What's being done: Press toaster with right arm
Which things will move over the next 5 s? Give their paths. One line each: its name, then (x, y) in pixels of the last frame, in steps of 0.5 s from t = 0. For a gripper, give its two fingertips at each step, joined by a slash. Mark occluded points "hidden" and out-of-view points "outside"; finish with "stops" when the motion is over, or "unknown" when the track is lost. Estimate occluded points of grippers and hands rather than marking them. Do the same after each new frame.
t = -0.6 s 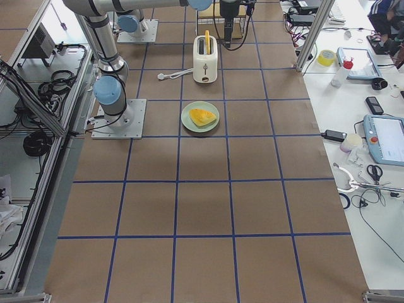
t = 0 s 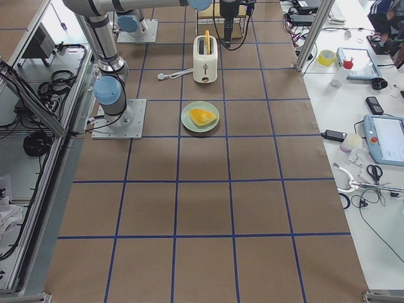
robot gripper: (228, 47)/(228, 45) (226, 45)/(226, 43) (223, 43)/(223, 41) (219, 50)/(219, 48) (215, 61)/(215, 59) (210, 72)/(210, 70) (209, 75)/(209, 73) (208, 76)/(208, 74) (208, 78)/(208, 76) stops

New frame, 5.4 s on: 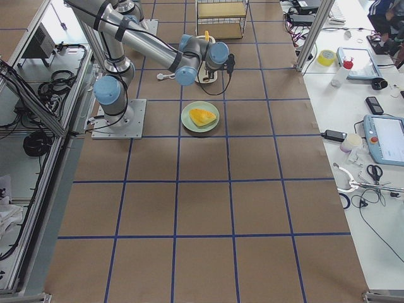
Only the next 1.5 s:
robot gripper: (210, 78)/(210, 76) (212, 69)/(212, 67) (215, 58)/(215, 56) (217, 48)/(217, 46)

